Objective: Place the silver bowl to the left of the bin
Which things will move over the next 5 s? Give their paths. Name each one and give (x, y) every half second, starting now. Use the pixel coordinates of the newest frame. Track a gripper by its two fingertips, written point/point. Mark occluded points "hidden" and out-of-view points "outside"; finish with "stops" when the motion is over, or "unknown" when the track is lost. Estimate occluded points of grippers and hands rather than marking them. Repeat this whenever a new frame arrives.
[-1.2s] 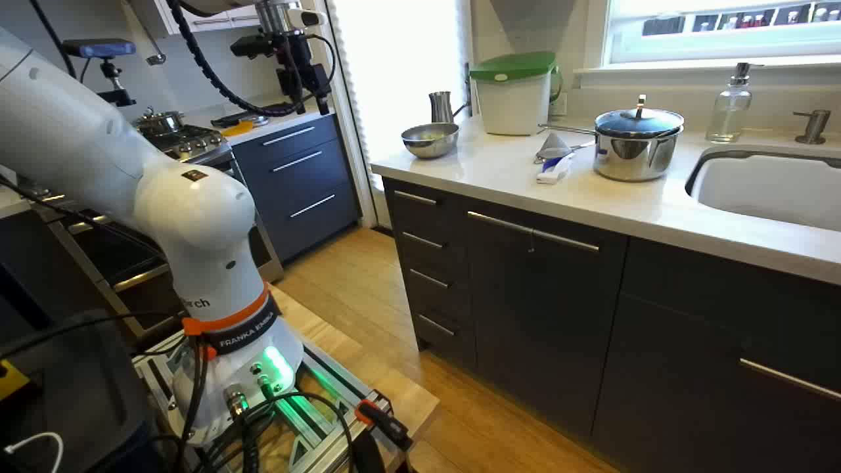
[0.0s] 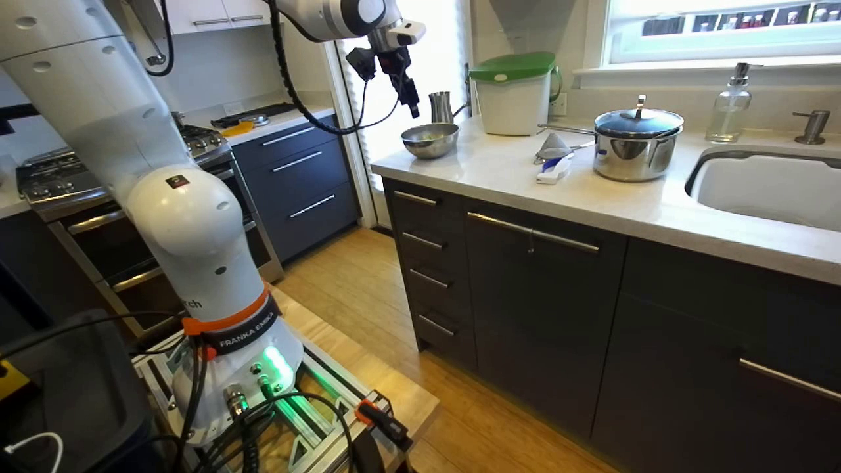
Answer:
silver bowl: (430, 141) (430, 141) (430, 141) (430, 141) (430, 141) (430, 141) (425, 142) (448, 127) (471, 114) (491, 107) (513, 114)
gripper: (417, 116)/(406, 105) (422, 128)/(410, 116) (433, 134)/(421, 121) (437, 147)/(426, 133) (439, 149)/(428, 132) (437, 151)/(430, 141) (436, 150)/(434, 148) (451, 139)/(450, 138) (491, 118)/(490, 116) (491, 123)/(490, 120) (504, 130)/(505, 128)

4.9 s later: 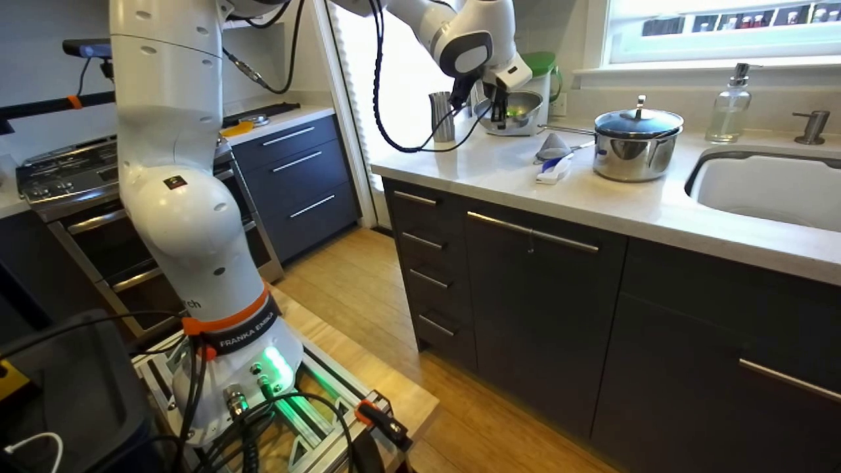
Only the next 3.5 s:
silver bowl: (510, 112) (537, 120) (555, 121) (566, 120) (572, 120) (577, 122) stops
conical metal strainer: (553, 147) (562, 148) (569, 149) stops
gripper: (502, 129)/(502, 126) (524, 136)/(525, 134) (539, 138)/(540, 135) (548, 131)/(550, 129) (555, 129)/(556, 128) (560, 134)/(561, 132) (562, 129)/(569, 119) (561, 98)/(575, 77)

